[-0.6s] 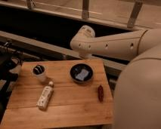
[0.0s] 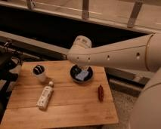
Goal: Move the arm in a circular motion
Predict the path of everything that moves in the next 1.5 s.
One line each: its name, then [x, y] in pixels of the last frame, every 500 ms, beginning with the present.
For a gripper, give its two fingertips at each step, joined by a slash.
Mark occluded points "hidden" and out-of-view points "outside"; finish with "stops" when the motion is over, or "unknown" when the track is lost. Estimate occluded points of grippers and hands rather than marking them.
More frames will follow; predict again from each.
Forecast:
robot gripper: [80, 67]/[87, 69] [87, 70]/[93, 71] [83, 73]/[90, 74] [80, 74]/[87, 75]

